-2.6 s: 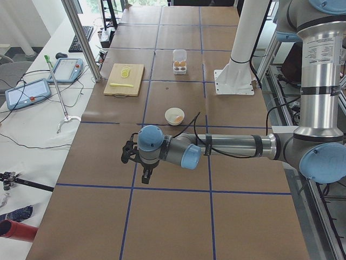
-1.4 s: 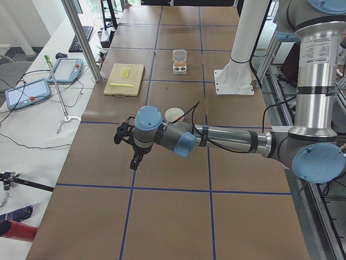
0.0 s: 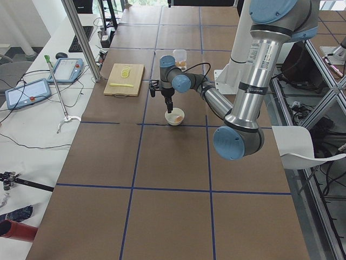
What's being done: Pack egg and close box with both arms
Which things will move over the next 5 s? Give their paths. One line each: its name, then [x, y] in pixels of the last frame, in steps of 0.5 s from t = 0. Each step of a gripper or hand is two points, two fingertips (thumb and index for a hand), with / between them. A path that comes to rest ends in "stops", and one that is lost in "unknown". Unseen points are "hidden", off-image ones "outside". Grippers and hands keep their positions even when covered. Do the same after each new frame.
brown egg: [178, 118] [178, 118] [178, 118] [178, 118] [179, 119] [179, 119] [180, 120] [180, 119] [180, 119] [177, 114] [173, 99]
human hand on the left: outside outside outside [53, 39]/[54, 43] [56, 43]/[59, 47] [59, 48]/[63, 51] [63, 49]/[68, 52] [68, 41]/[72, 43] [73, 32]/[77, 35] [74, 31]/[78, 34] [71, 35]/[75, 38]
robot's left gripper: [170, 113]/[167, 103] [174, 117]/[172, 109] [176, 119]/[173, 112] [178, 120]/[176, 114] [179, 121]/[177, 115] [180, 122]/[178, 115] [180, 122]/[178, 116] [180, 122]/[179, 117] [180, 121]/[179, 116] [178, 117]/[177, 112] [171, 104]/[170, 98]

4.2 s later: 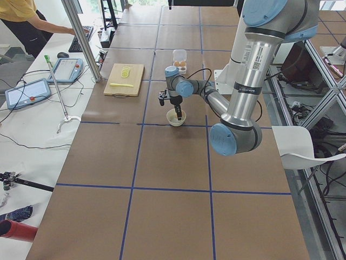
brown egg: [180, 118] [174, 111] [172, 89] [172, 70] [177, 65] [180, 64] [181, 65] [182, 66] [182, 67] [183, 68] hidden
human hand on the left: [74, 31]/[78, 34] [75, 31]/[79, 34] [67, 40]/[72, 43] [62, 48]/[66, 51] [61, 50]/[66, 53] [63, 48]/[68, 51] [66, 43]/[71, 46] [69, 38]/[74, 41] [66, 44]/[70, 47] [61, 51]/[65, 54] [60, 50]/[64, 54]
robot's left gripper: [180, 120]/[179, 115] [175, 114]/[174, 109] [168, 90]/[168, 85] [173, 70]/[174, 65] [178, 65]/[179, 60] [179, 65]/[180, 60] [181, 66]/[182, 61] [181, 67]/[182, 59] [180, 67]/[181, 59] [173, 73]/[175, 65] [164, 80]/[168, 72]
robot's right gripper: [171, 10]/[171, 6] [171, 10]/[171, 6] [171, 10]/[171, 6] [171, 10]/[171, 6] [171, 10]/[171, 6] [171, 10]/[171, 6] [171, 11]/[172, 7] [171, 11]/[172, 7] [171, 11]/[172, 7] [171, 15]/[170, 12] [172, 28]/[171, 26]

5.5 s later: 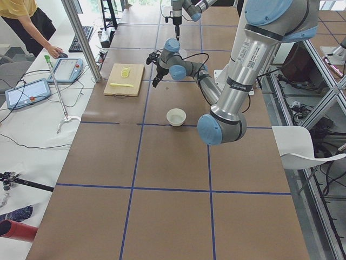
robot's left gripper: [155, 87]/[161, 79] [147, 93]/[154, 86] [144, 96]/[152, 89] [141, 106]/[150, 99] [137, 127]/[148, 118] [142, 149]/[154, 138] [149, 160]/[160, 147] [148, 169]/[158, 154] [150, 178]/[159, 162] [156, 183]/[162, 165] [159, 183]/[163, 164]
robot's right gripper: [178, 41]/[177, 38] [185, 56]/[185, 53] [187, 61]/[187, 58] [183, 49]/[185, 46] [178, 35]/[181, 33] [177, 22]/[178, 19] [176, 11]/[176, 7] [178, 8]/[177, 4] [180, 8]/[178, 4] stops

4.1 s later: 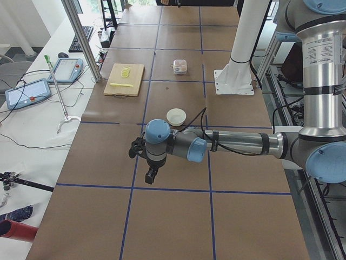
human hand on the left: outside outside outside outside outside outside outside outside [260, 44]/[258, 49] [261, 56]/[259, 60] outside
human hand on the right: outside outside outside outside outside outside outside outside [286, 56]/[283, 61] [273, 62]/[270, 67] [268, 67]/[266, 72]
robot's left gripper: [152, 180]/[160, 164] [157, 183]/[162, 164] [159, 183]/[163, 164] [158, 184]/[162, 165] [157, 183]/[161, 164] [156, 183]/[160, 164] [156, 183]/[160, 164] [156, 183]/[160, 164] [156, 183]/[160, 164] [151, 178]/[156, 159] [145, 173]/[151, 155]

